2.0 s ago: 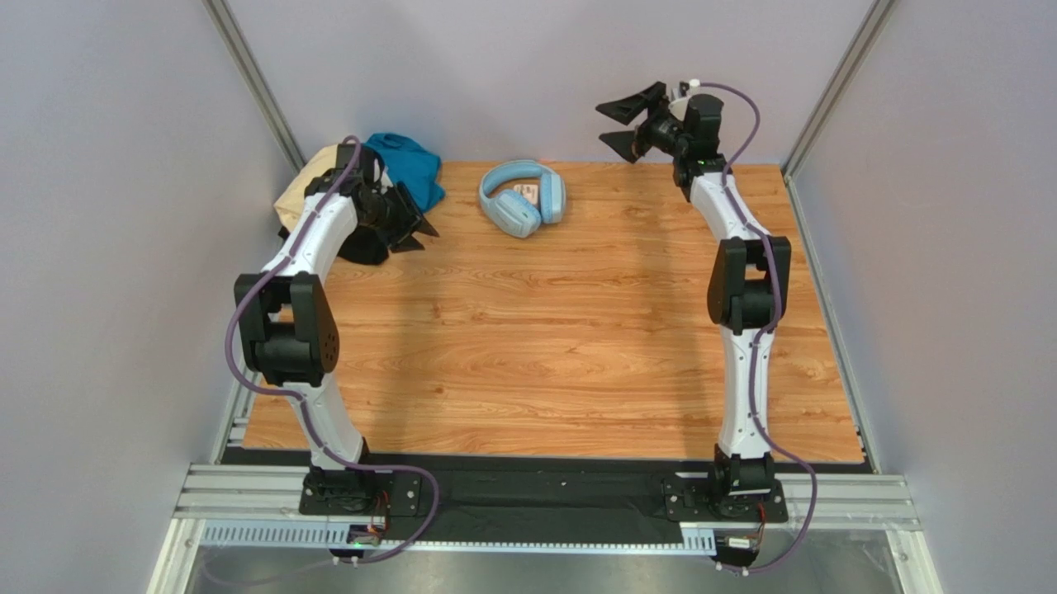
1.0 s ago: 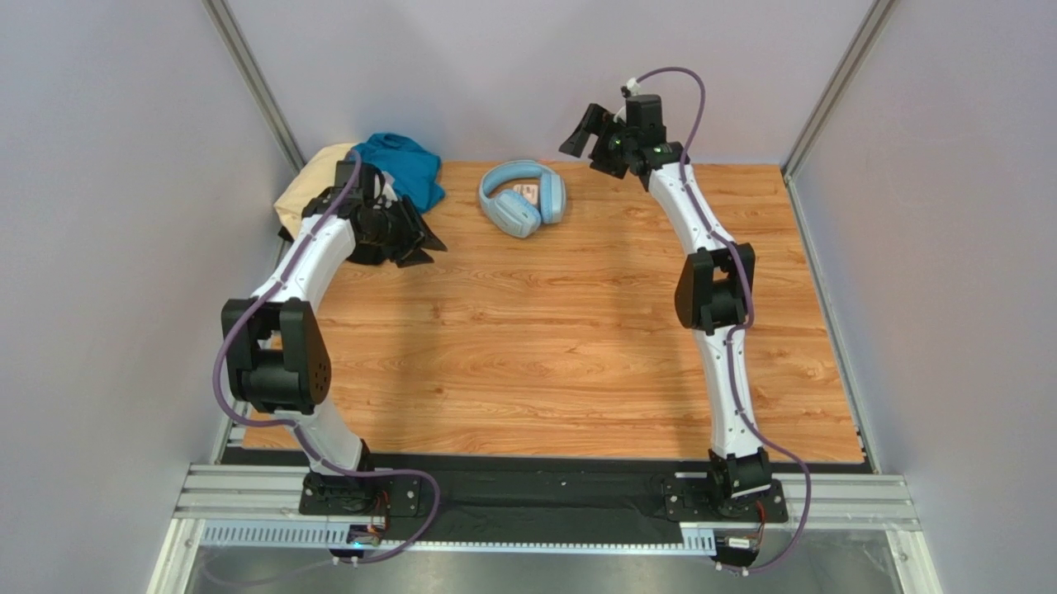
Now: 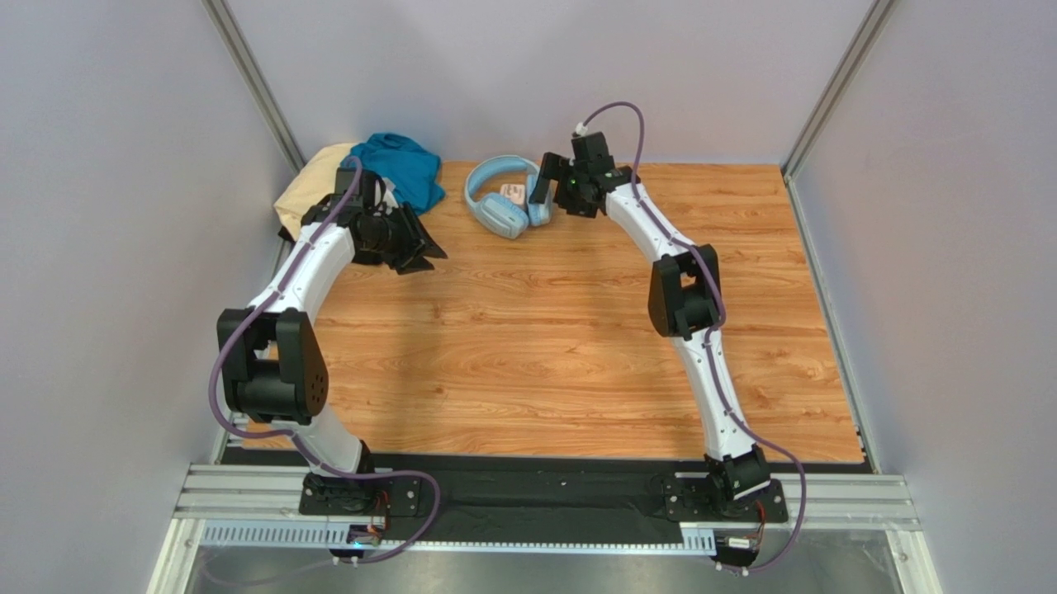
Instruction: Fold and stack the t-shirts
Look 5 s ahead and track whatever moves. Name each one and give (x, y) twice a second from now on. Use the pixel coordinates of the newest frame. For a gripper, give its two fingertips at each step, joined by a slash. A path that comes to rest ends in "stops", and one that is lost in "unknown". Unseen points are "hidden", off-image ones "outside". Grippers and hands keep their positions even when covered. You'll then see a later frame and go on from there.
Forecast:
light blue headphones: (507, 196) (508, 192) (513, 185) (575, 198) (642, 218) (650, 223) stops
small pink cube: (512, 195) (494, 188) (460, 176) (448, 172) (448, 172) (448, 172) (448, 172) hidden (448, 172) stops
robot's left gripper: (434, 266)/(446, 256) (434, 266)/(446, 256) (433, 266)/(444, 256) (434, 264)/(446, 254) (440, 245)/(451, 235) (425, 196)/(437, 185) (471, 208)/(483, 200) (460, 163)/(473, 154) (444, 164)/(457, 153) (421, 172)/(435, 158) (432, 174)/(446, 161)
robot's right gripper: (536, 201)/(571, 211) (535, 201)/(550, 206) (547, 198)/(552, 199) (609, 211)/(616, 214) (683, 235)/(691, 238) (682, 239)/(703, 247) (681, 236)/(714, 250) (673, 251)/(706, 268) (671, 272)/(704, 289) stops

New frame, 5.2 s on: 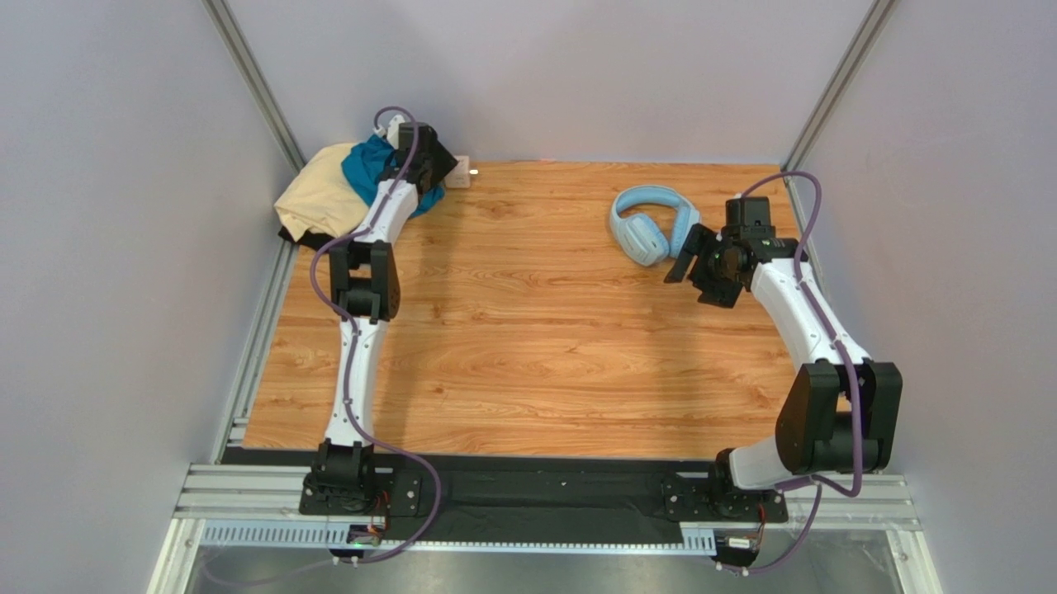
small pink cube: (457, 172) (519, 187) (539, 198) (527, 205) stops
robot's left gripper: (442, 174)/(455, 161) (508, 185)/(522, 175) (529, 193)/(544, 183) (469, 176)/(484, 163) (469, 216)/(486, 203) (413, 222)/(436, 211) (403, 219)/(423, 208) (396, 195)/(416, 183) (402, 201)/(420, 188) (412, 205)/(419, 200) (417, 206)/(417, 206)
robot's right gripper: (667, 280)/(699, 298) (664, 283)/(695, 301) (662, 285)/(693, 302) (657, 282)/(687, 300) (638, 282)/(667, 298) (610, 262)/(637, 275) (619, 266)/(646, 280) (627, 281)/(654, 295) (648, 281)/(674, 296) stops

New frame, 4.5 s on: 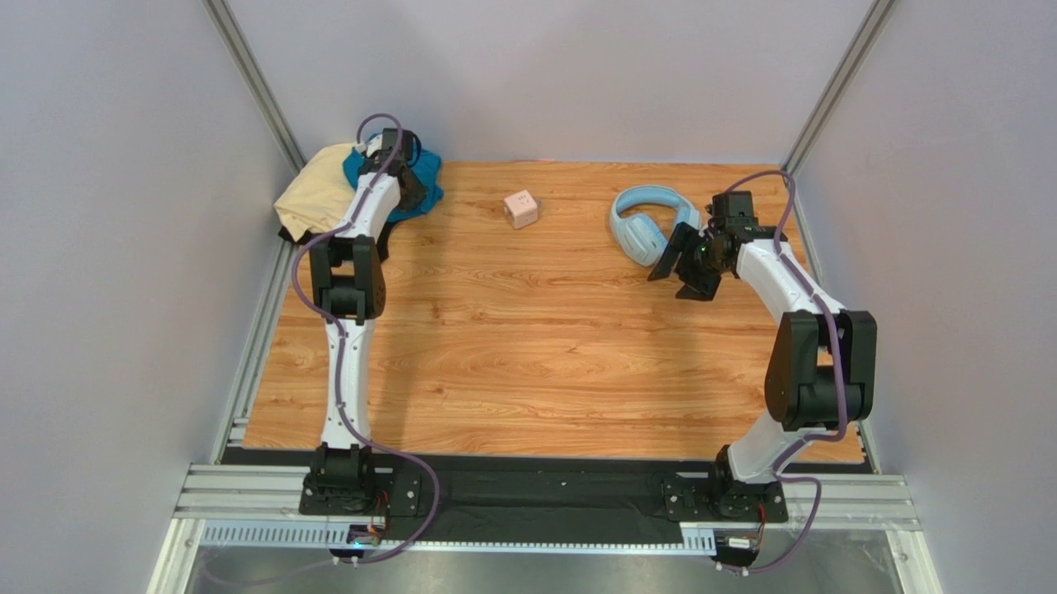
teal t-shirt: (395, 175) (396, 176) (415, 189) (454, 258) (467, 311) (458, 332) (451, 338) (451, 338) (456, 341) (480, 318) (501, 296)
robot's left gripper: (414, 205)/(417, 203) (417, 206)/(417, 206) (423, 176)/(423, 176) (421, 166)/(421, 166) (467, 310)/(467, 310) (401, 375)/(401, 375) (402, 380)/(402, 380) (403, 372)/(403, 372) (399, 373)/(399, 373) (401, 342)/(401, 342) (377, 278)/(377, 278)
robot's right gripper: (650, 278)/(676, 294) (651, 282)/(676, 298) (634, 289)/(655, 305) (627, 274)/(648, 289) (616, 248)/(639, 262) (581, 267)/(604, 281) (489, 307)/(517, 313) (471, 325)/(500, 329) (487, 343)/(488, 344) (514, 294)/(514, 294) (536, 223)/(536, 223)

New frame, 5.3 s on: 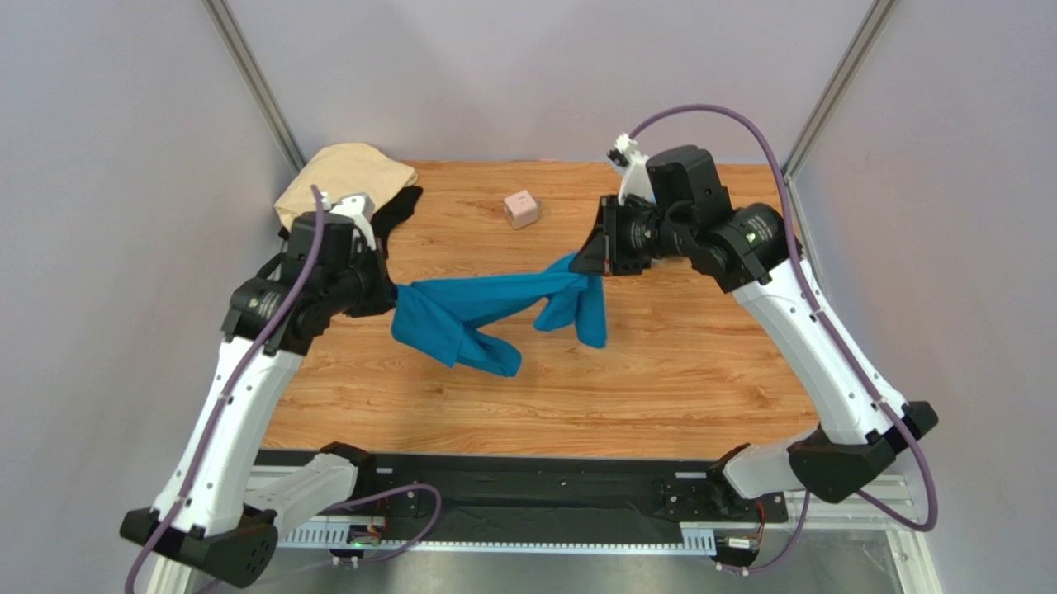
teal t-shirt: (499, 314) (535, 376) (535, 375) (536, 370) (543, 357) (540, 269) (558, 249) (555, 252) (558, 287) (555, 312) (535, 310)
robot's left gripper: (399, 294)/(399, 294) (409, 332)/(423, 329) (427, 368)/(441, 366) (443, 392)/(456, 389) (469, 393)/(469, 393) (463, 291)/(463, 291) (427, 261)/(427, 261) (412, 281)/(412, 281) (408, 314)/(408, 314) (435, 344)/(435, 344) (435, 328)/(435, 328)
robot's right gripper: (574, 267)/(574, 267) (582, 346)/(582, 346) (563, 333)/(563, 333) (567, 324)/(567, 324) (572, 320)/(572, 320) (611, 249)/(611, 249) (668, 190)/(668, 190) (676, 202)/(676, 202) (689, 262)/(689, 262) (626, 271)/(626, 271) (627, 263)/(627, 263)

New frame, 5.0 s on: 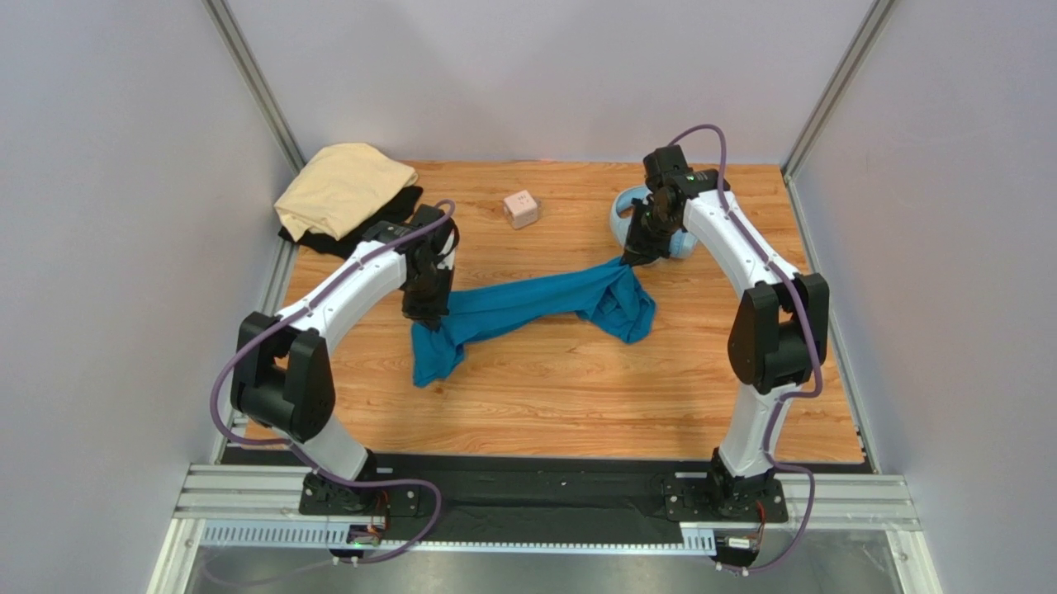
robot's left gripper: (436, 329)/(436, 329) (438, 302)/(438, 302) (431, 312)/(431, 312) (423, 311)/(423, 311) (444, 319)/(444, 319) (448, 300)/(448, 300) (442, 300)/(443, 300) (440, 305)/(441, 305) (437, 316)/(438, 316) (436, 321)/(436, 321) (425, 306)/(430, 305)
robot's right gripper: (626, 264)/(626, 264) (616, 242)/(616, 242) (621, 269)/(621, 269) (640, 267)/(640, 267) (593, 294)/(593, 294) (567, 249)/(575, 253) (586, 266)/(608, 273) (598, 311)/(625, 317) (599, 305)/(625, 309) (610, 306)/(610, 306) (621, 243)/(621, 243)

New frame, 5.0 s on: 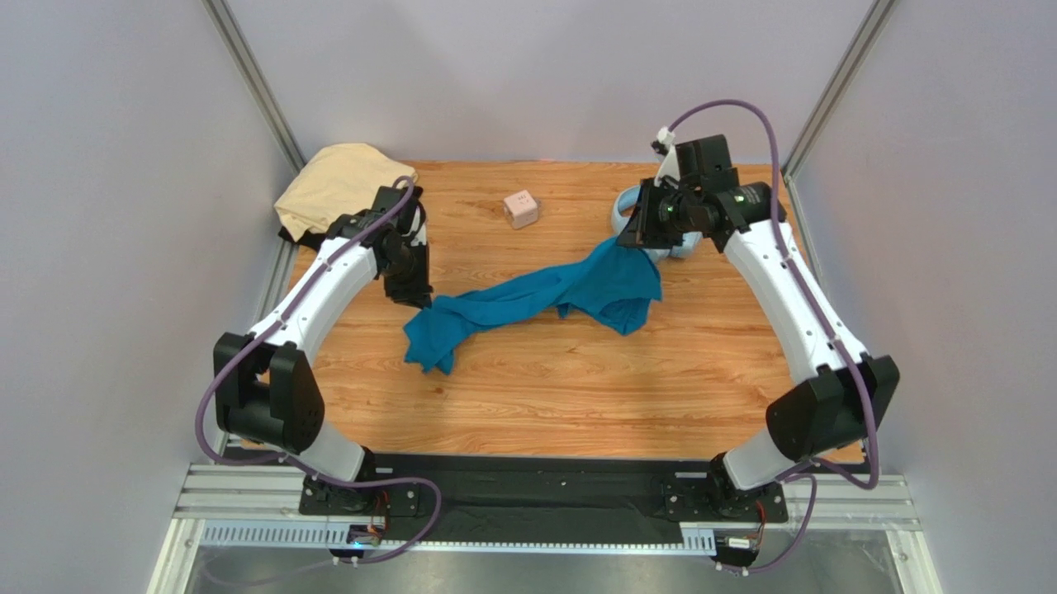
teal t-shirt: (543, 299) (592, 309) (590, 334) (590, 337) (593, 335) (593, 334) (590, 326) (577, 308) (574, 314) (580, 321) (581, 323)
robot's left gripper: (425, 306)/(430, 305) (407, 326)/(417, 326) (420, 361)/(431, 360) (451, 346)/(462, 343) (467, 356)/(477, 354) (476, 362)/(479, 362) (471, 336)/(471, 336) (464, 276)/(464, 276) (453, 290)/(453, 290) (464, 324)/(465, 324) (461, 359)/(468, 358)
robot's right gripper: (621, 243)/(621, 243) (654, 217)/(654, 217) (633, 257)/(633, 257) (635, 261)/(635, 261) (649, 260)/(649, 260) (653, 258)/(653, 258) (665, 255)/(665, 255) (683, 234)/(683, 234) (679, 229)/(679, 229) (674, 236)/(674, 236) (669, 244)/(669, 244)

